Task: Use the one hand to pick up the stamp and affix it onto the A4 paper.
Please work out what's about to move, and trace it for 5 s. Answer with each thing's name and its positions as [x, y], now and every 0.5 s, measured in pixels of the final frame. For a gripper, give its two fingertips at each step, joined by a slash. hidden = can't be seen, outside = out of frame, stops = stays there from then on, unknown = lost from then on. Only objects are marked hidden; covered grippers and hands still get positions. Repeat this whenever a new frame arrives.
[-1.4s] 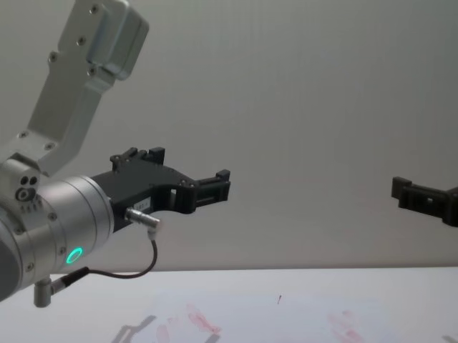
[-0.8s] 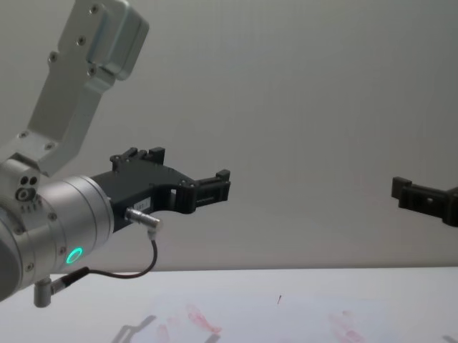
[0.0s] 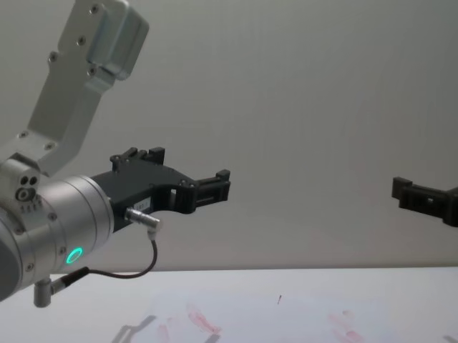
wooden block stamp: hidden hidden hidden hidden hidden hidden hidden hidden [437, 322] [399, 333] [361, 342]
right gripper: [399, 188]/[457, 166] outside outside outside outside outside outside outside [449, 334]/[457, 325] [410, 339]/[426, 335] outside

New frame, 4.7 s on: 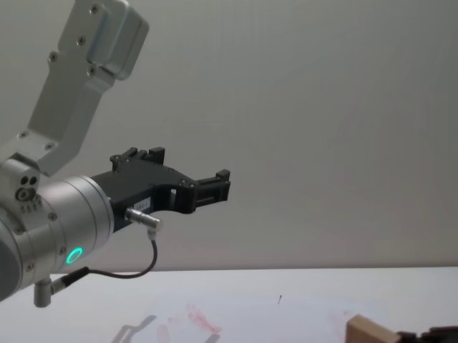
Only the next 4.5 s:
wooden block stamp: [374, 340] [352, 342] [353, 311] [355, 278] [356, 259] hidden hidden hidden hidden hidden
right gripper: [385, 342]/[404, 342] outside outside outside [364, 269]/[384, 262] outside outside outside outside outside

